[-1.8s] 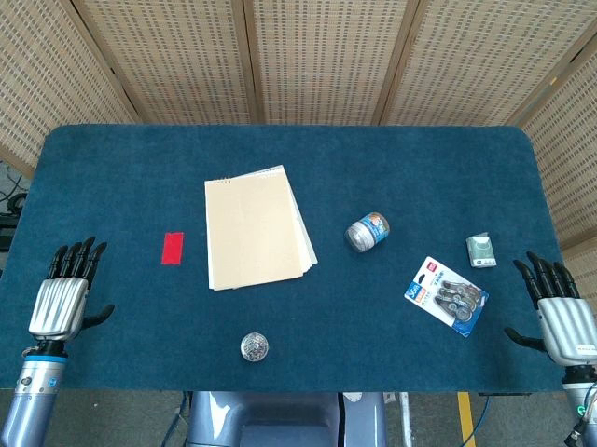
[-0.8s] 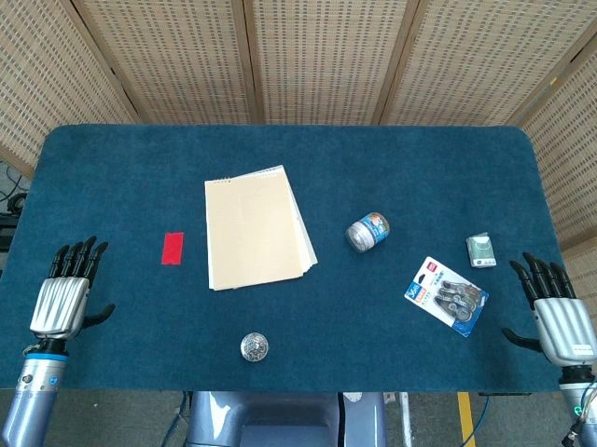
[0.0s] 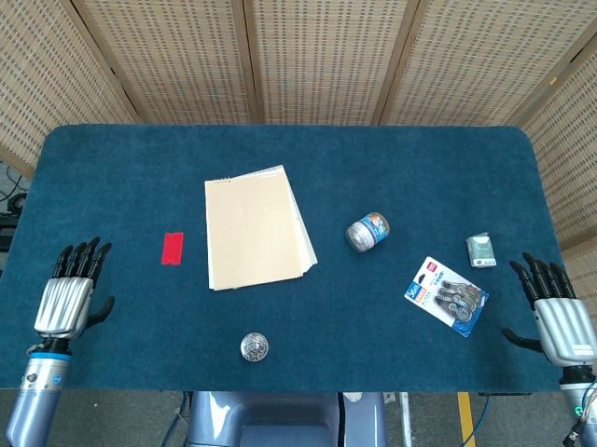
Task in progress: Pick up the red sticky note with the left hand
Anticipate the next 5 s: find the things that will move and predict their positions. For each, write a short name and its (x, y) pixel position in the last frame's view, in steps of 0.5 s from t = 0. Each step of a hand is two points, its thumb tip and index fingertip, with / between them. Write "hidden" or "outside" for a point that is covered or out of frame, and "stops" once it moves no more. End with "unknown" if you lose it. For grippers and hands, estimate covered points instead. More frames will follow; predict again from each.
left robot hand: (112, 298)/(110, 245) (121, 293)/(122, 241) (130, 288)/(133, 238) (139, 283)/(142, 234) (147, 273)/(150, 226) (157, 271)/(162, 227) (164, 268)/(171, 224) (169, 265)/(176, 223) (171, 263)/(178, 220) (172, 255)/(178, 211) (174, 252)/(180, 208)

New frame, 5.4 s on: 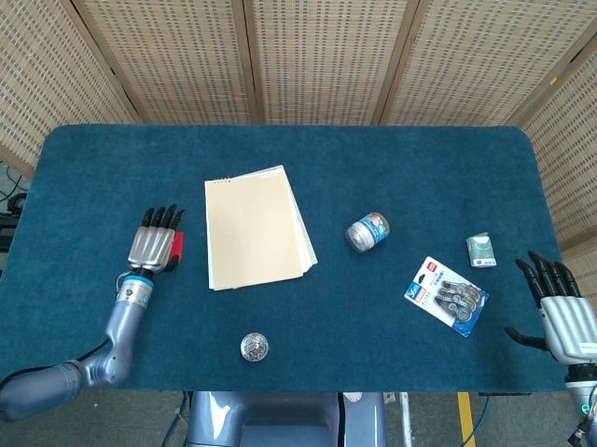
left robot hand: (177, 256)/(183, 211) (172, 267)/(177, 245) (166, 266)/(169, 249) (163, 265)/(167, 251) (168, 265)/(171, 253) (170, 264)/(173, 253) (169, 264)/(173, 254) (169, 263)/(171, 255) (169, 260)/(170, 256) (167, 257)/(168, 254) (165, 253)/(166, 249)

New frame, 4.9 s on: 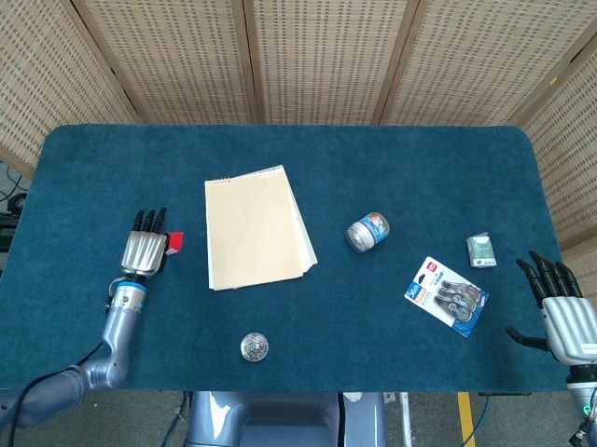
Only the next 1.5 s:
red sticky note: (173, 243) (171, 238) (165, 230) (168, 223)
left robot hand: (165, 254)/(166, 250) (163, 242)/(163, 239) (157, 231)/(157, 227) (160, 222)/(160, 219)

